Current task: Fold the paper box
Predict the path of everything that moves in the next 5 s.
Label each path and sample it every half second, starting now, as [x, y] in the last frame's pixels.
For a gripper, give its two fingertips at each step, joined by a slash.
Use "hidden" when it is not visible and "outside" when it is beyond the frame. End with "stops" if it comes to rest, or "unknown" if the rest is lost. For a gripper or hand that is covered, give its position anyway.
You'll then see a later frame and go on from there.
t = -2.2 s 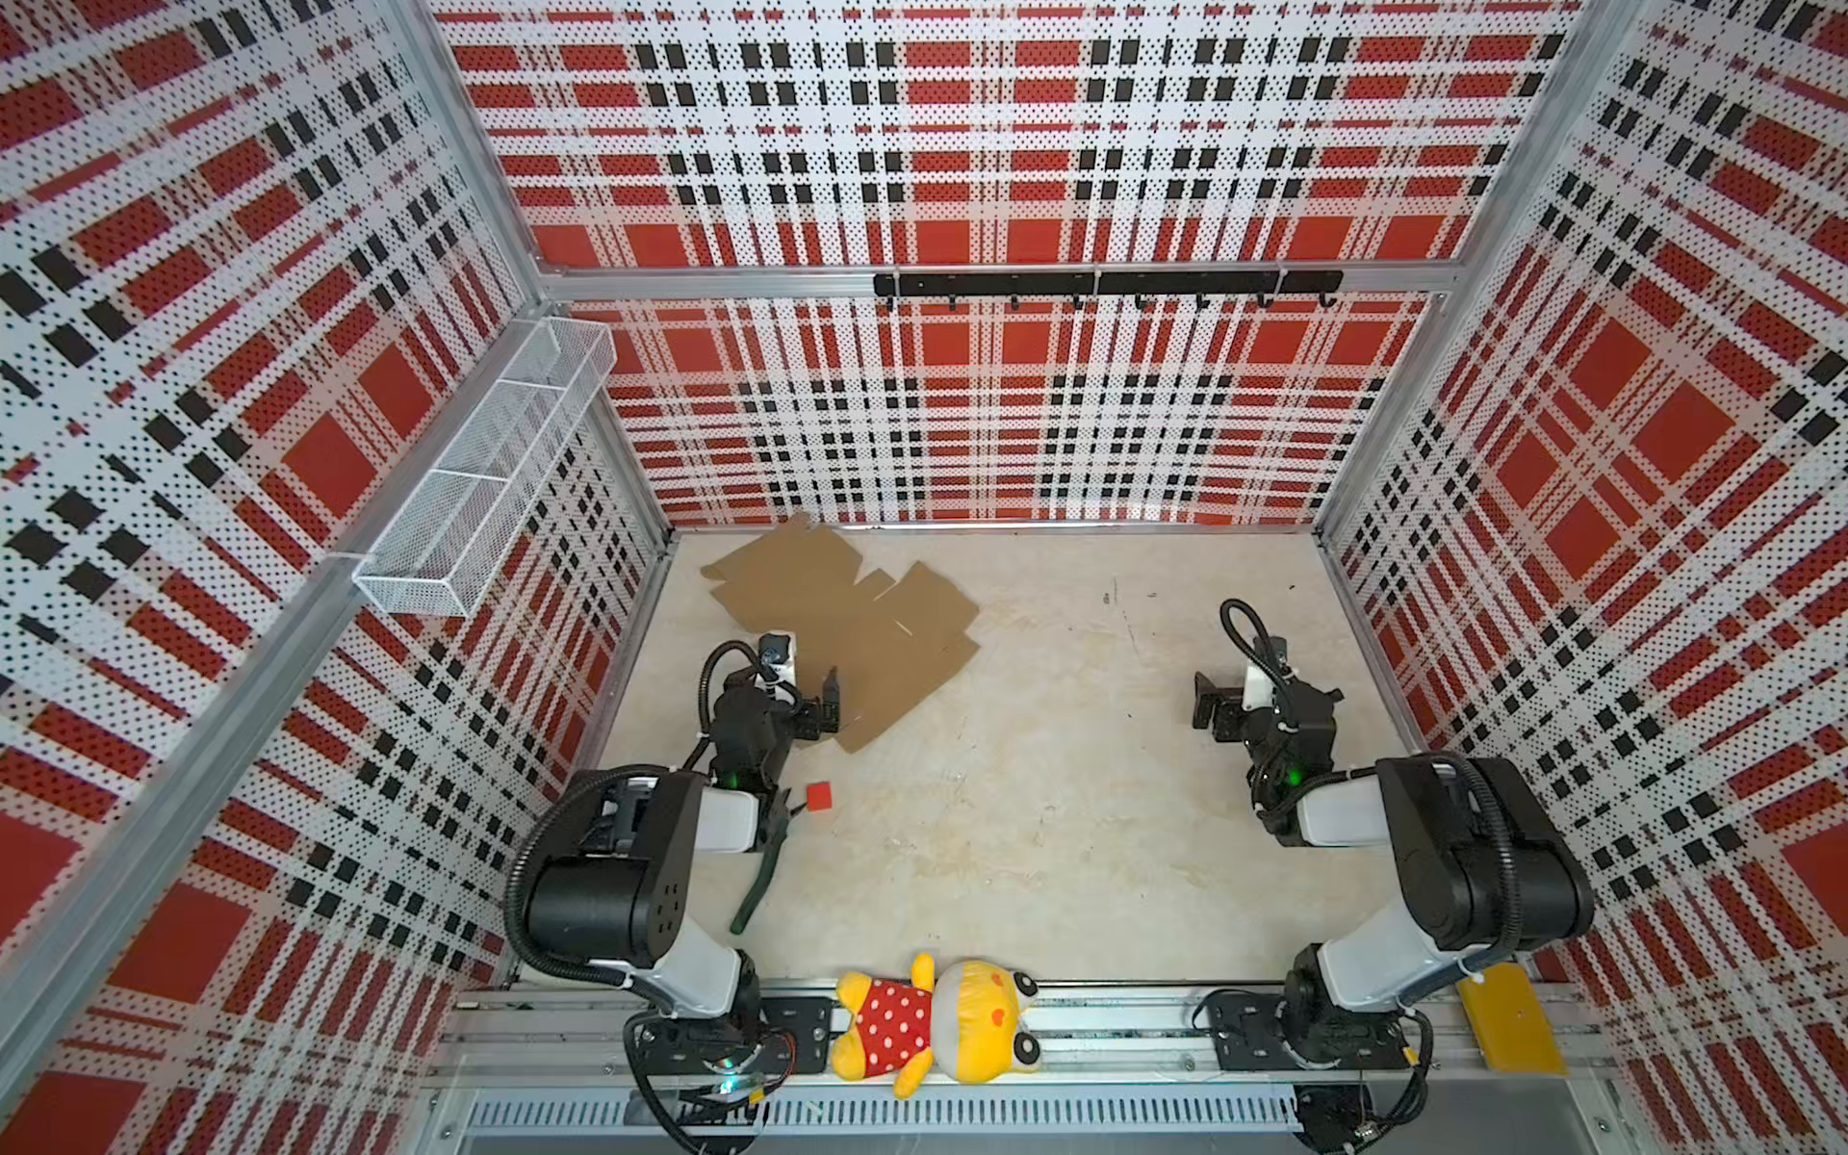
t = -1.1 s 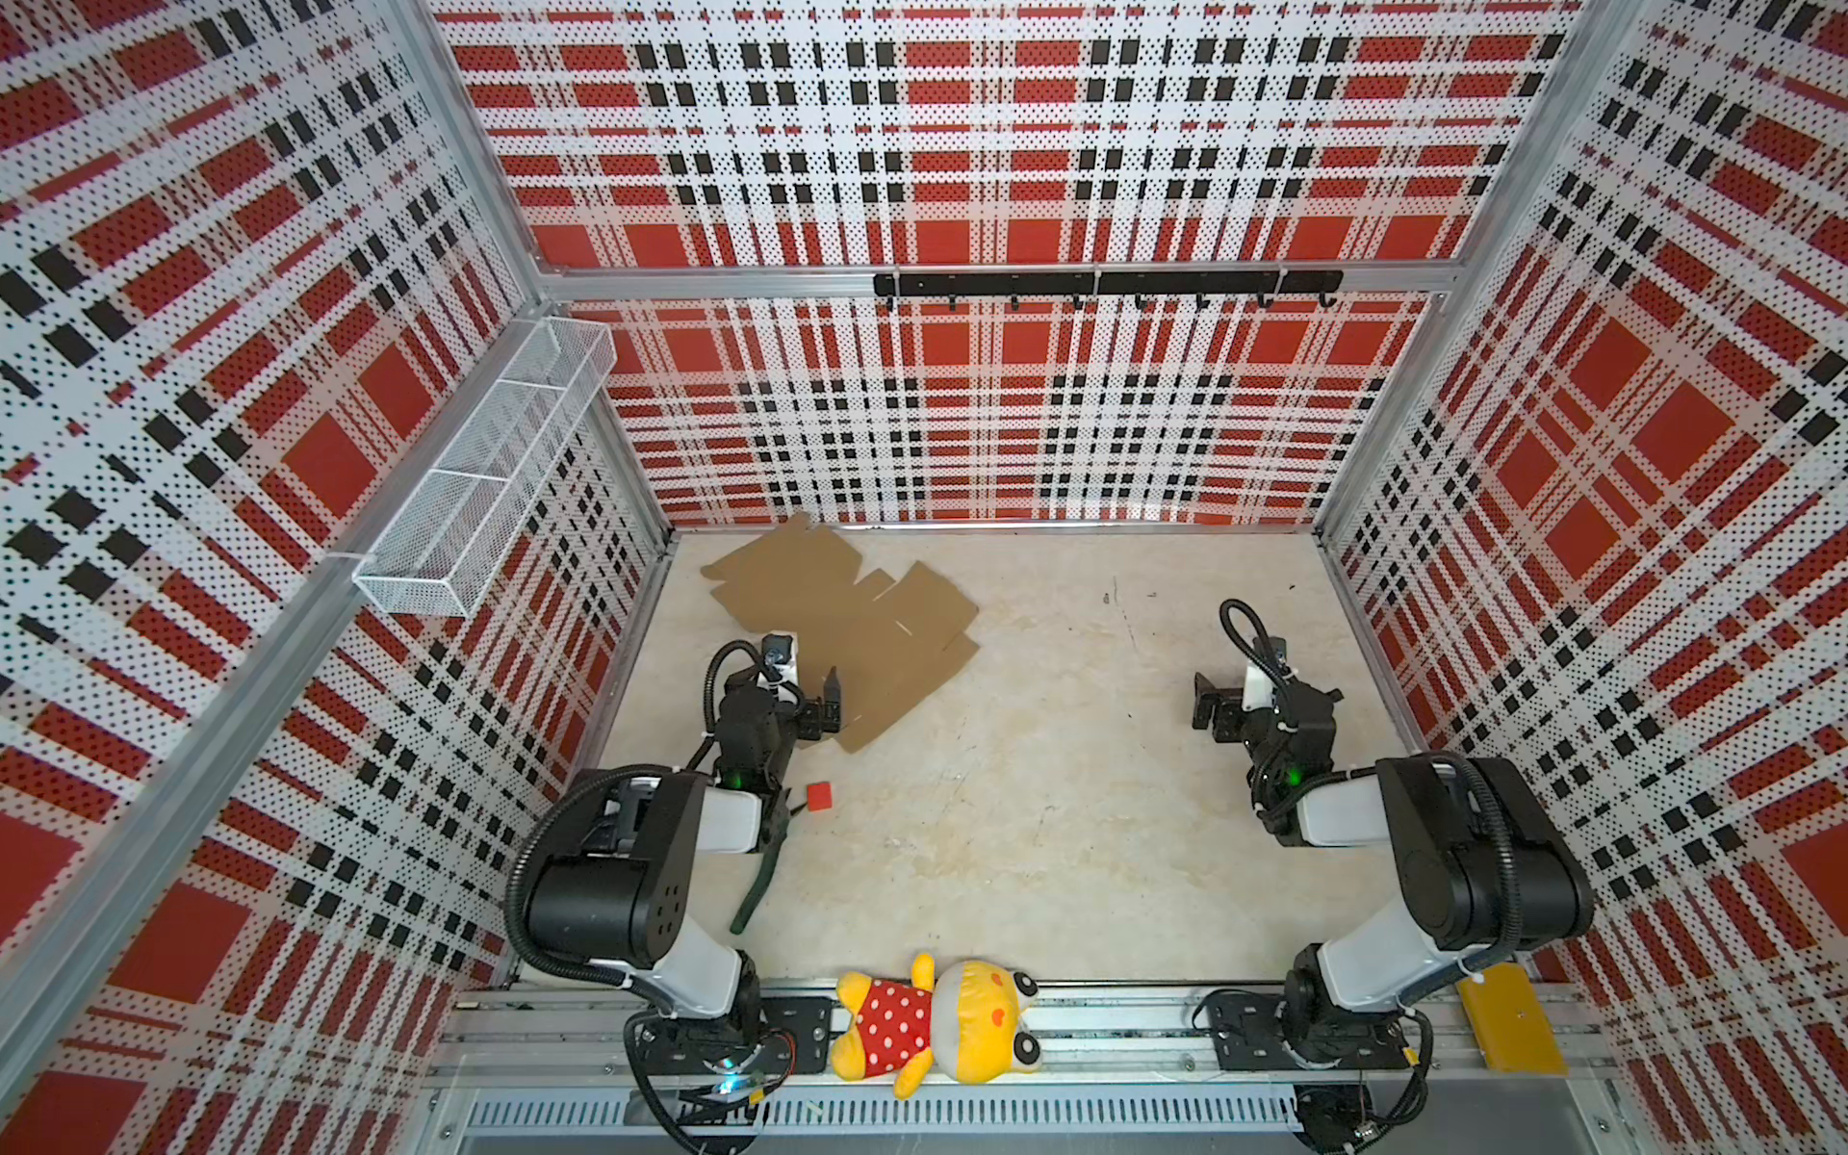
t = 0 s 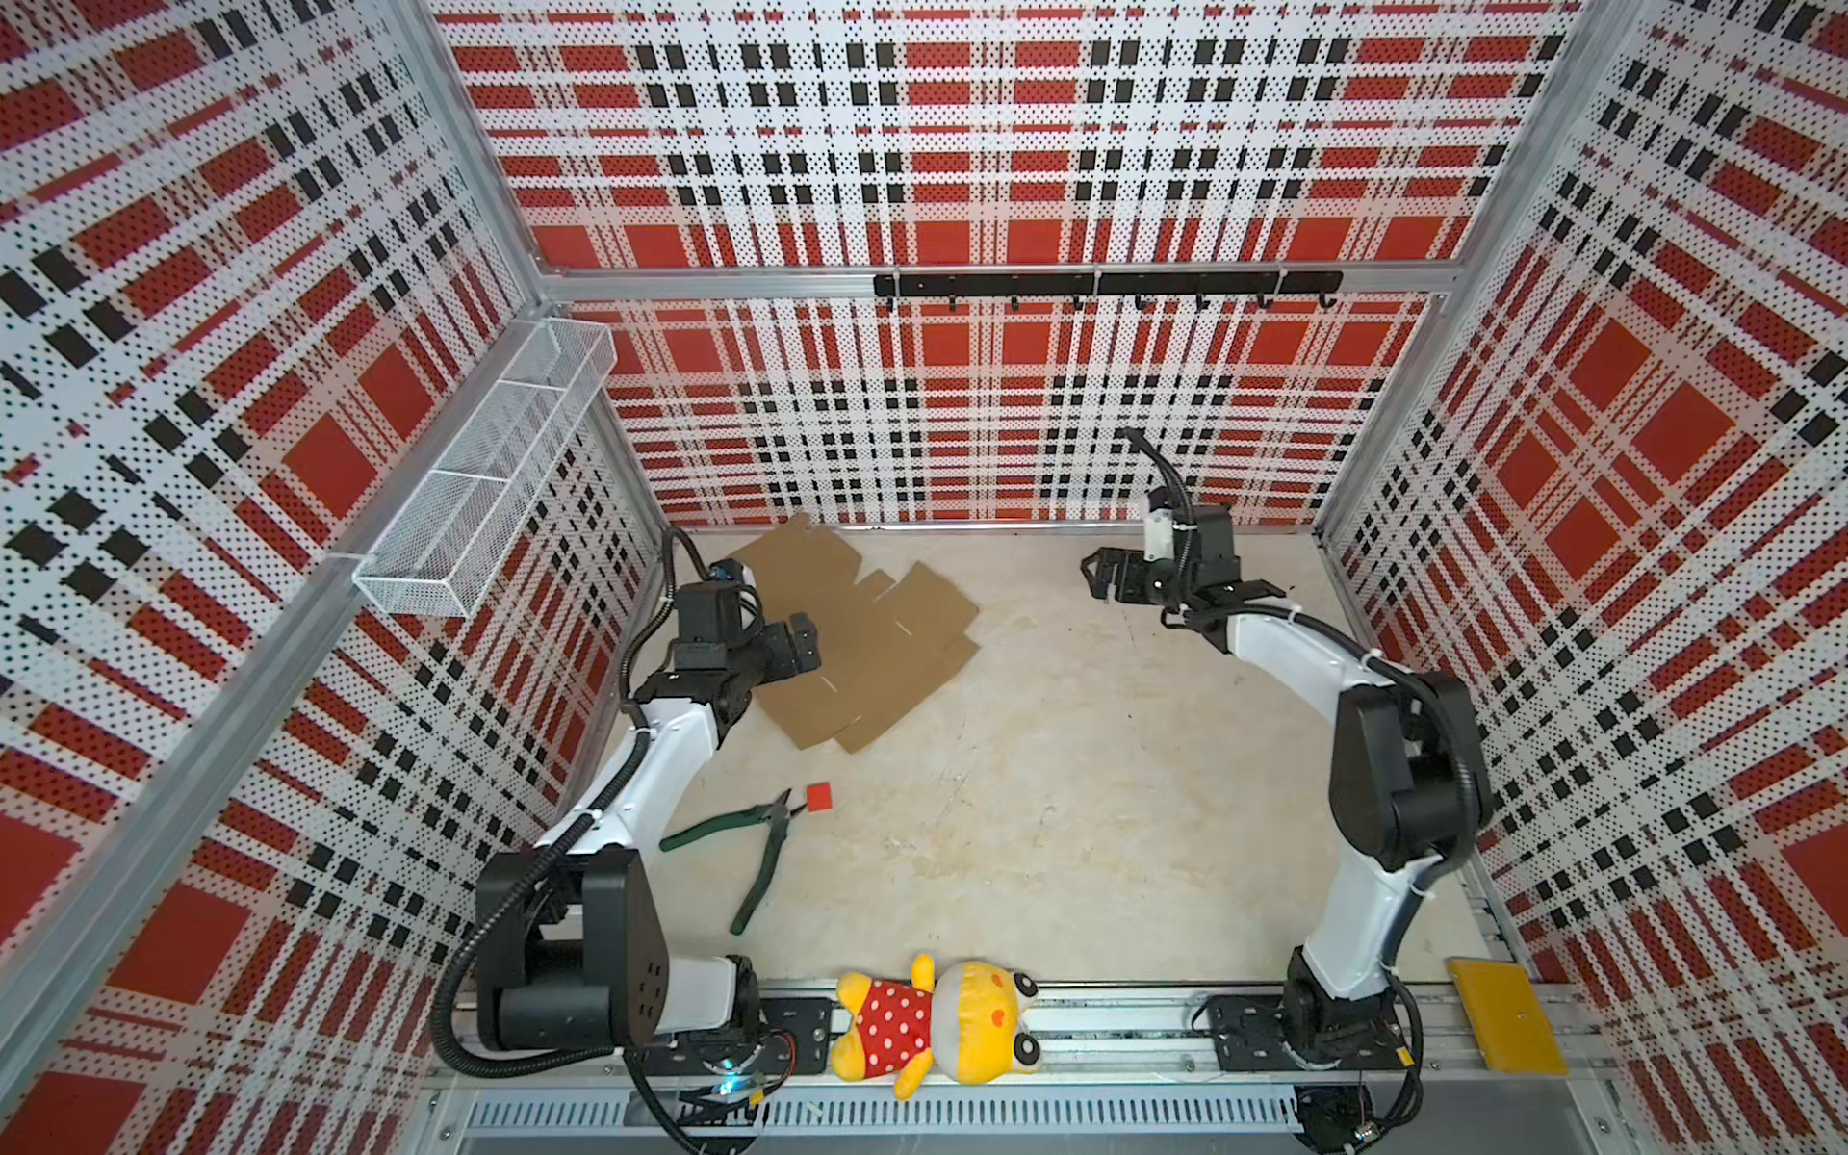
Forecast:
flat brown cardboard box blank: [846, 632] [846, 632] [846, 632] [846, 632] [846, 632] [895, 637] [992, 657] [1014, 653] [1015, 643] stops
robot's left gripper: [750, 648]/[815, 631] [747, 648]/[809, 627] [744, 650]/[805, 627] [741, 651]/[801, 625] [737, 649]/[797, 623] [736, 649]/[796, 622] [717, 653]/[775, 621] stops
robot's right gripper: [1086, 563]/[1140, 567] [1007, 588]/[1043, 603] [980, 598]/[1010, 616] [961, 600]/[980, 613] [965, 612]/[969, 614] [1014, 631]/[1014, 631] [1121, 683]/[1121, 683] [1162, 724]/[1167, 731] [1039, 719]/[1067, 737] [1097, 709]/[1139, 733] [1136, 625]/[1167, 653]

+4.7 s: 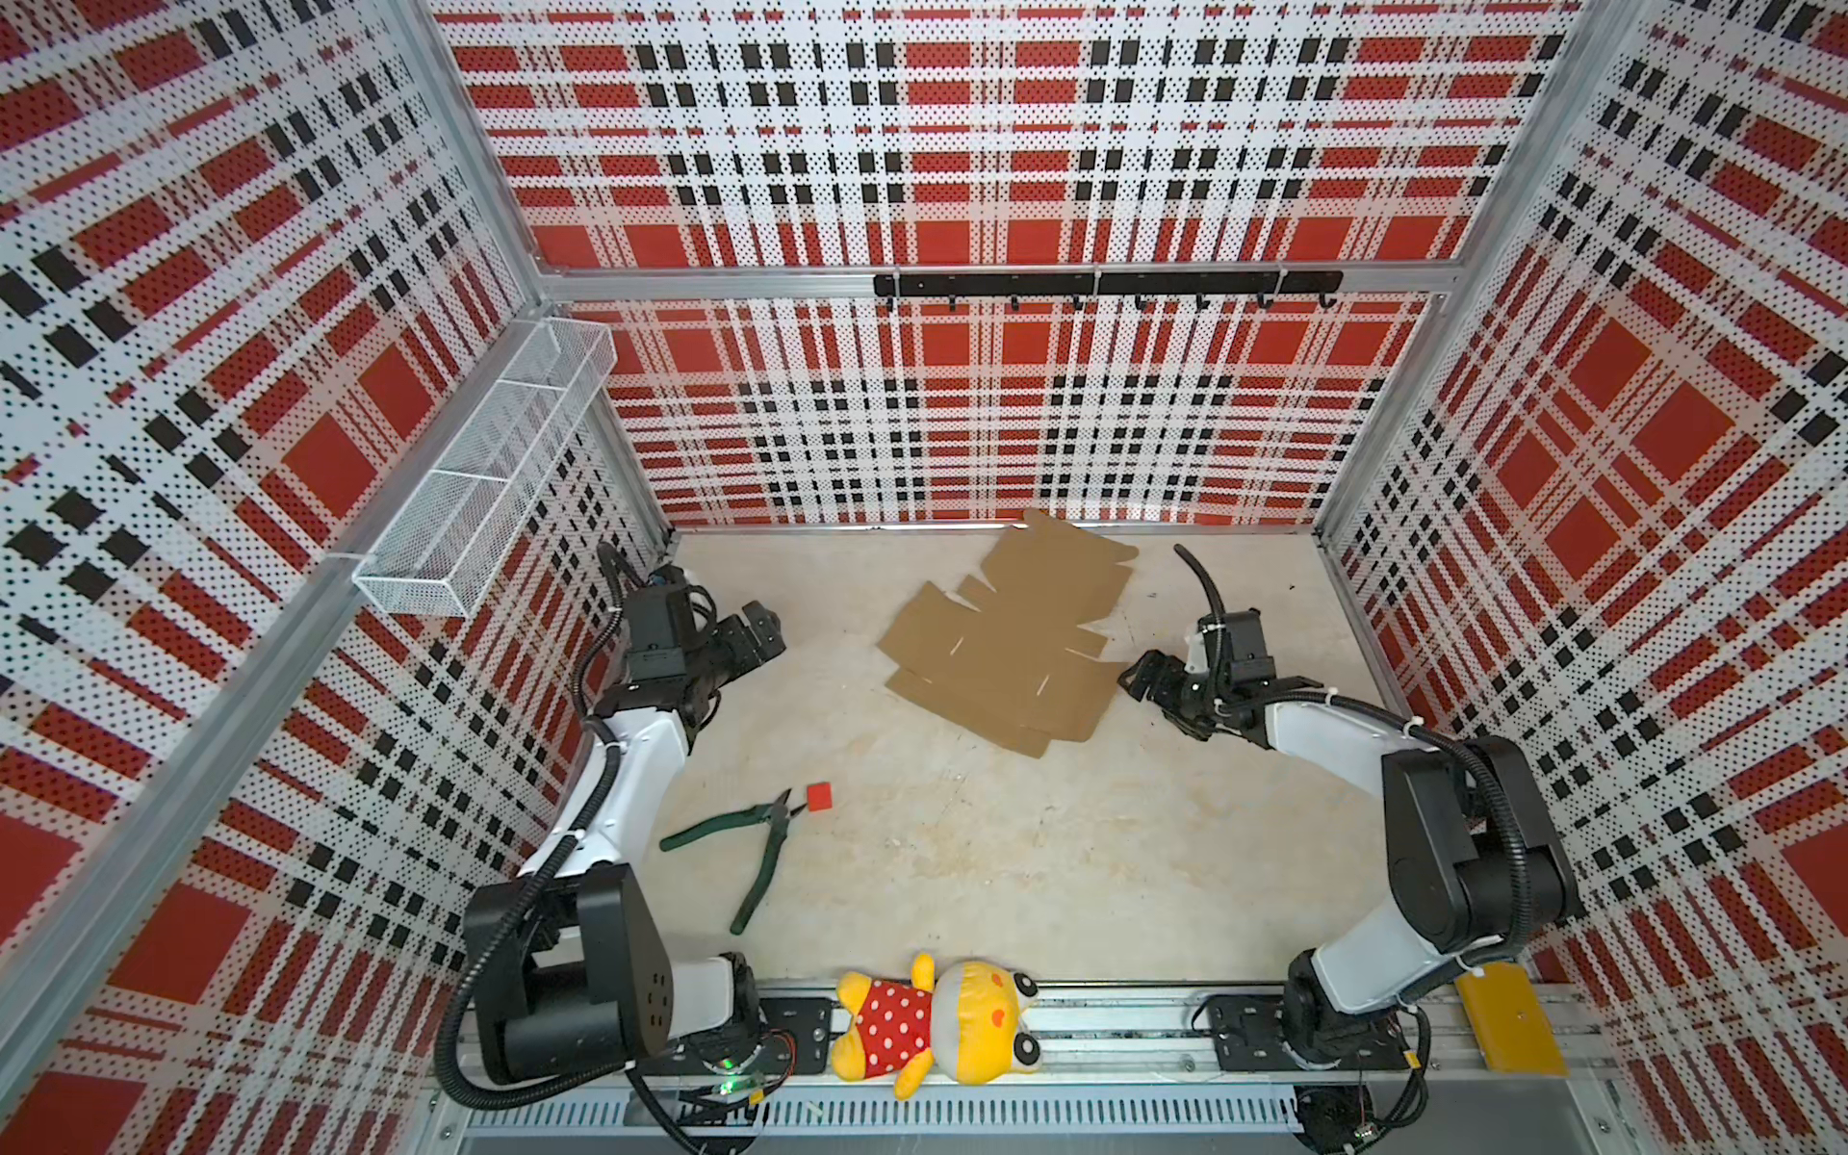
flat brown cardboard box blank: [1016, 635] [1016, 635] [1016, 635] [1019, 637] [1053, 657] [1057, 702] [1057, 702] [1059, 702] [1073, 700] stops
robot's left gripper: [715, 652]/[773, 620] [711, 647]/[770, 615] [711, 647]/[770, 615] [711, 649]/[770, 616] [718, 649]/[775, 617] [807, 685]/[854, 652] [883, 735]/[928, 699] [911, 738]/[948, 701] [934, 730]/[964, 698] [948, 733]/[976, 704] [959, 731]/[981, 708]
robot's right gripper: [1123, 678]/[1163, 705] [1126, 611]/[1149, 636] [1110, 602]/[1118, 618] [1110, 606]/[1110, 606] [1156, 644]/[1156, 644] [1163, 709]/[1165, 716] [1152, 721]/[1154, 737] [1157, 721]/[1162, 746] [1171, 724]/[1189, 757] [1113, 705]/[1142, 726] [1081, 726]/[1108, 745]

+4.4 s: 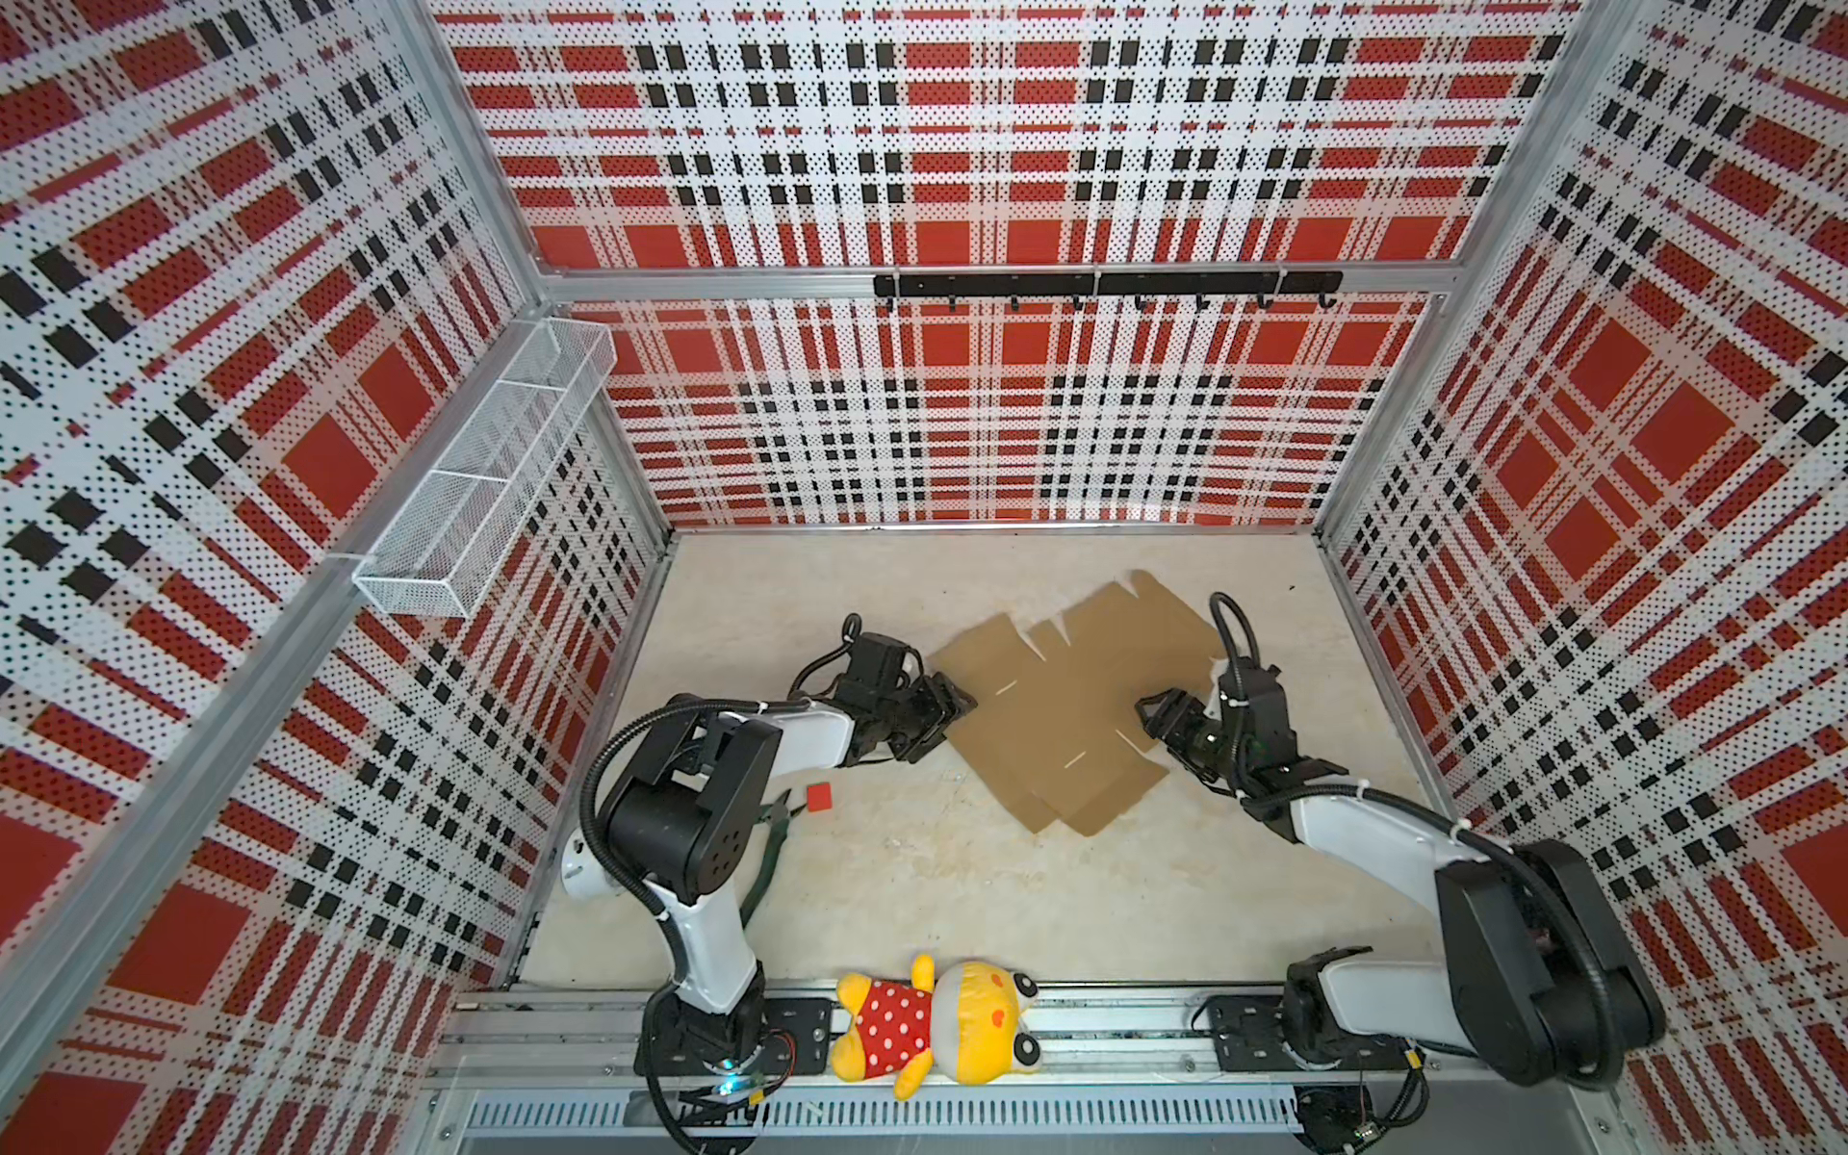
robot's left gripper: [947, 733]/[975, 704] [957, 731]/[981, 706] [969, 724]/[984, 709] [977, 714]/[981, 710] stops
robot's right gripper: [1137, 705]/[1166, 730] [1082, 725]/[1109, 744] [1072, 732]/[1102, 749] [1048, 741]/[1096, 732] [1023, 804]/[1062, 753] [1014, 825]/[1051, 770] [1035, 794]/[1077, 745] [1036, 773]/[1082, 726] [1025, 761]/[1071, 714] stops

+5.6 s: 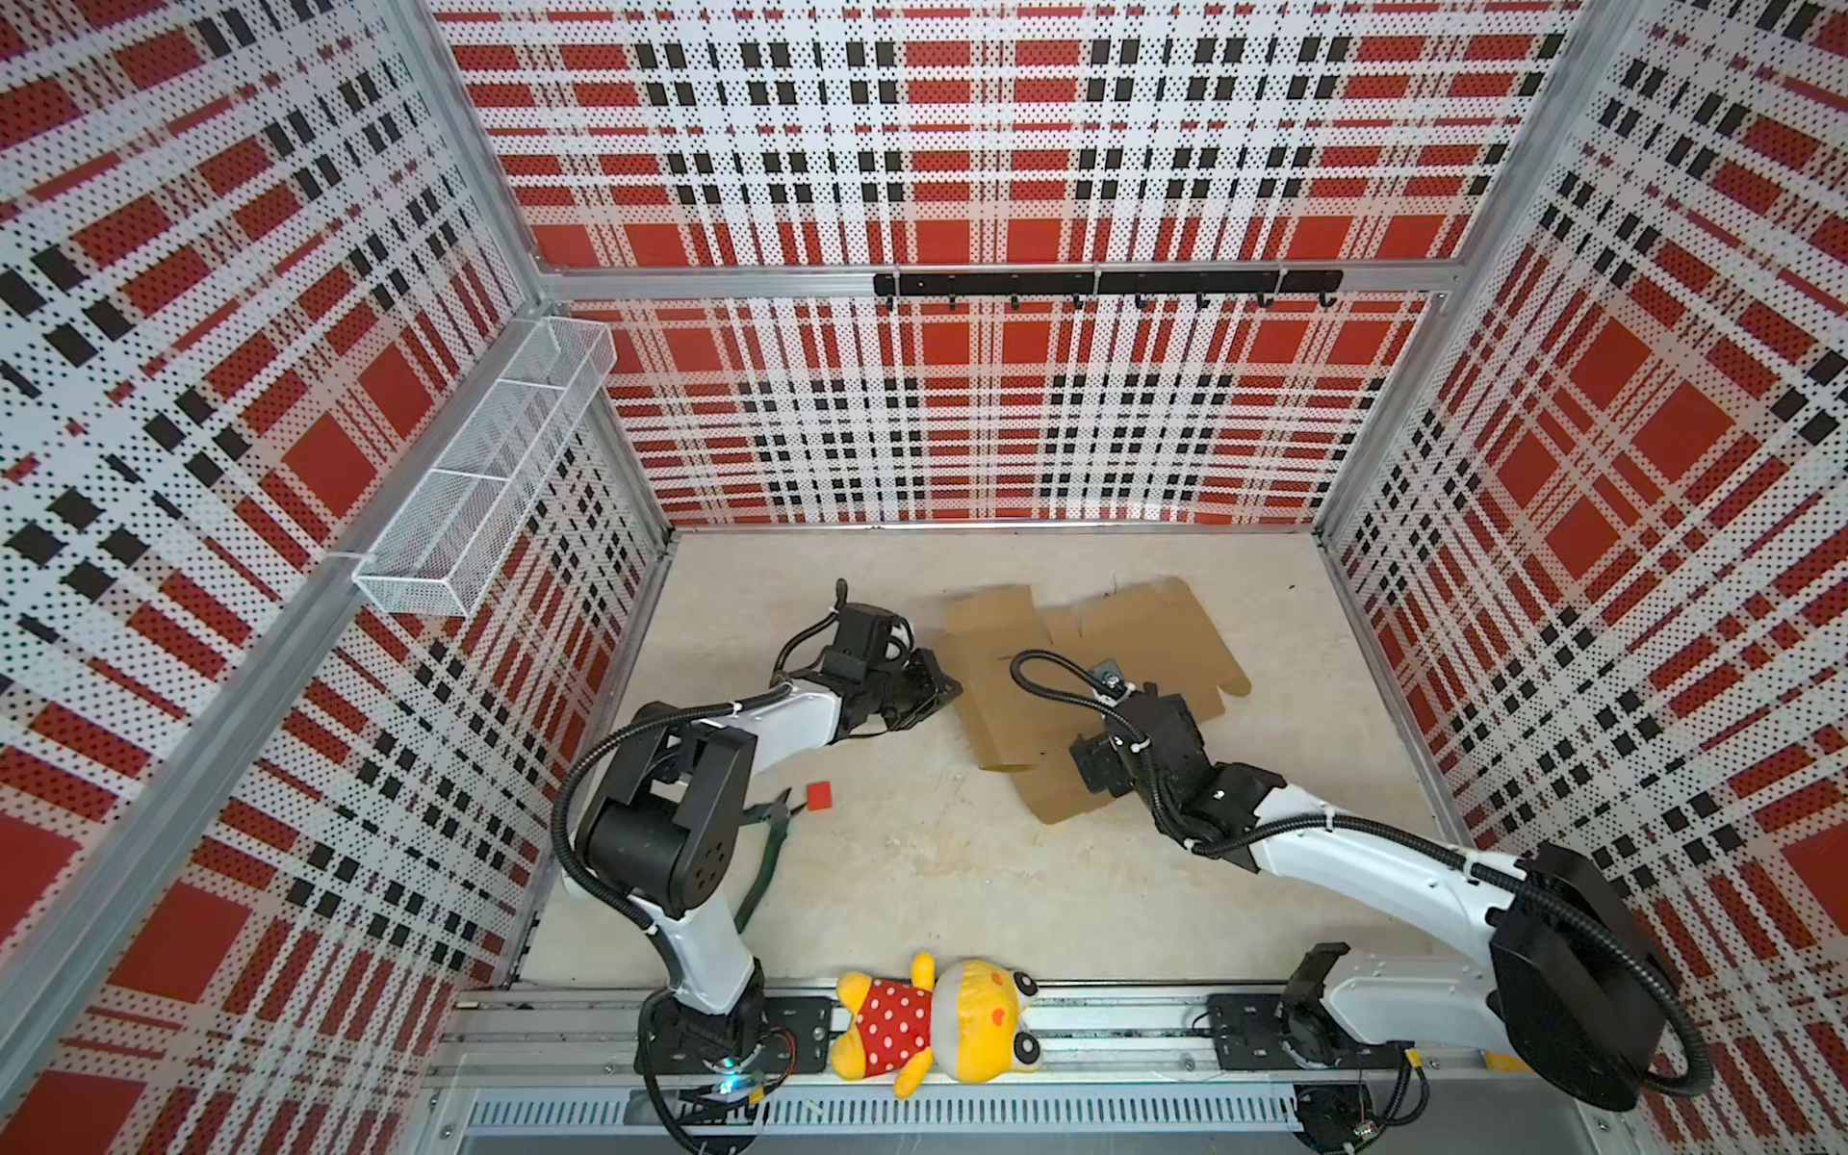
robot's left gripper: [957, 690]/[959, 688] [948, 679]/[949, 677] [943, 673]/[945, 671] [952, 646]/[954, 644] stops
robot's right gripper: [1088, 735]/[1153, 704] [1184, 719]/[1264, 726] [1170, 730]/[1230, 769] [1153, 721]/[1184, 772] [1131, 708]/[1146, 754] [1116, 701]/[1116, 732] [1119, 690]/[1118, 720] [1114, 679]/[1122, 710] [1107, 679]/[1129, 708] [1093, 685]/[1121, 709] [1109, 728]/[1139, 755]

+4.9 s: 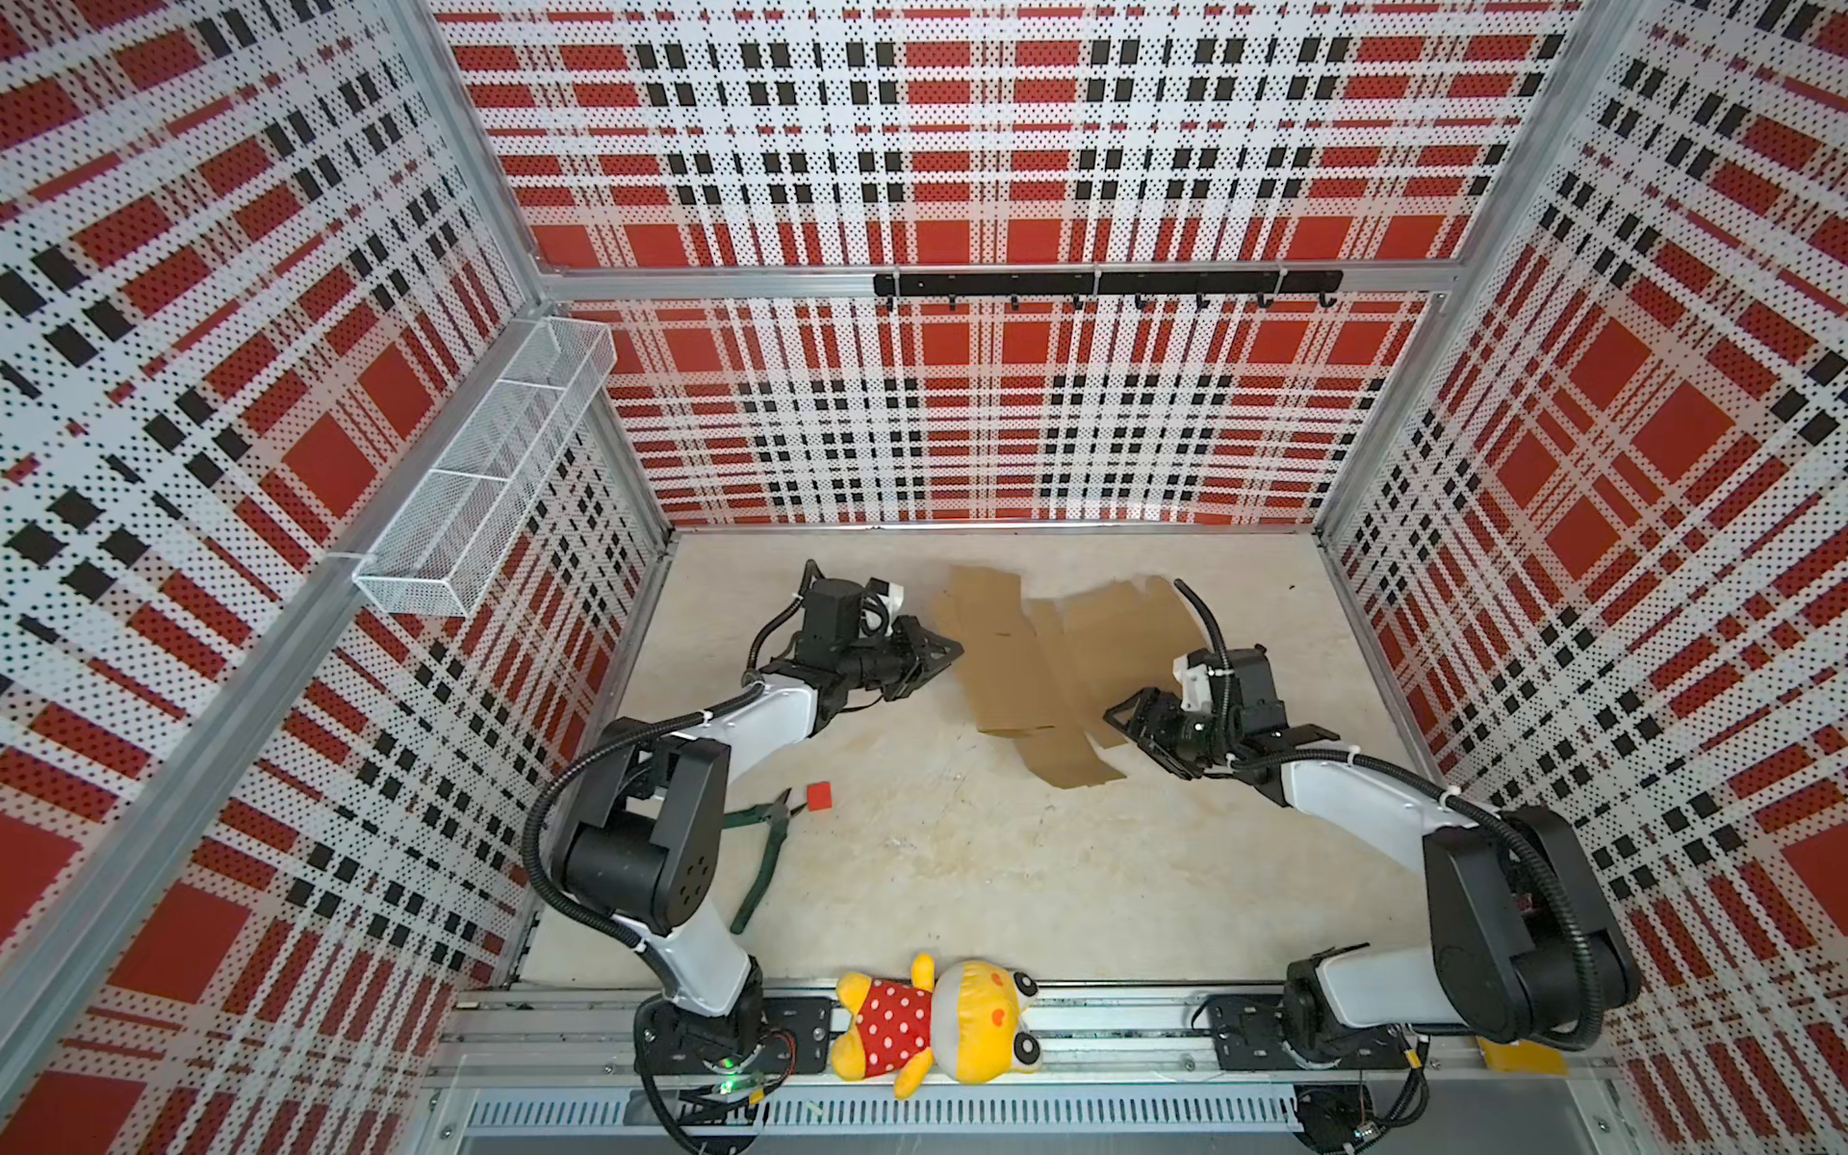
robot's left gripper: [960, 653]/[962, 650] [969, 657]/[972, 654] [970, 657]/[972, 654] [970, 657]/[973, 654] [971, 661]/[973, 658] [972, 662]/[974, 658] [973, 662]/[975, 659] [973, 663]/[976, 660] [973, 663]/[976, 660] [979, 635]/[981, 634] [982, 608]/[984, 609]
robot's right gripper: [1108, 717]/[1138, 742] [1102, 727]/[1129, 755] [1099, 725]/[1125, 754] [1100, 729]/[1126, 758] [1098, 714]/[1124, 742] [1092, 697]/[1118, 726] [1087, 683]/[1112, 710] [1082, 676]/[1107, 703] [1079, 670]/[1105, 696] [1099, 650]/[1132, 670] [1125, 618]/[1177, 606]

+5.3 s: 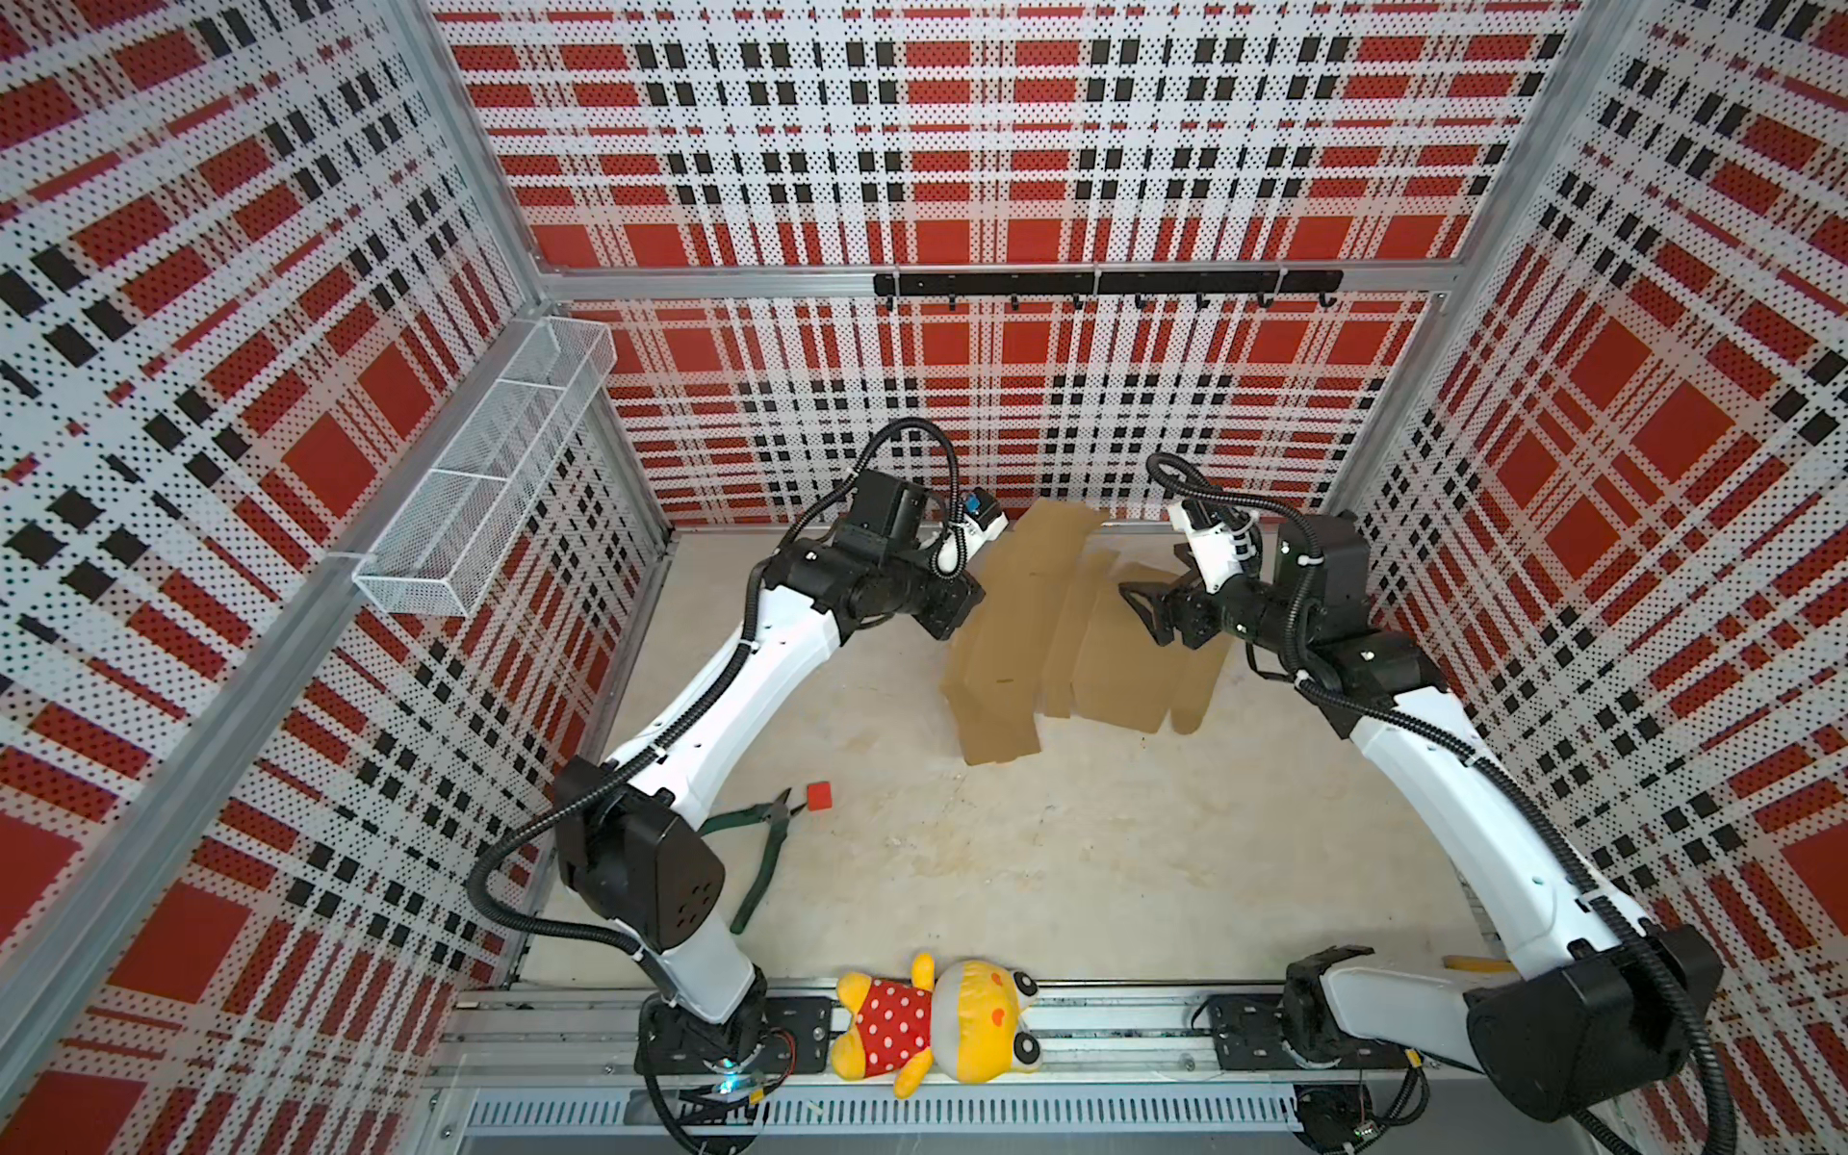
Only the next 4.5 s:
flat brown cardboard box blank: [1080, 632] [1092, 647] [1081, 676] [1053, 687] [1023, 685] [1012, 686] [1005, 709] [995, 751] [990, 768] [990, 768]
robot's left gripper: [978, 594]/[983, 598] [985, 603]/[987, 607] [981, 608]/[983, 614] [895, 537]/[927, 582] [886, 556]/[914, 594] [913, 560]/[930, 586] [921, 569]/[925, 575] [932, 573]/[936, 580] [862, 629]/[889, 641] [837, 679]/[867, 678]
robot's right gripper: [1120, 589]/[1170, 553] [1102, 588]/[1133, 532] [1095, 569]/[1098, 563] [1095, 568]/[1095, 568] [1088, 578]/[1088, 577] [1085, 577]/[1085, 577] [1085, 576]/[1087, 573] [1099, 603]/[1118, 586] [1054, 659]/[1072, 652] [997, 738]/[1011, 736]

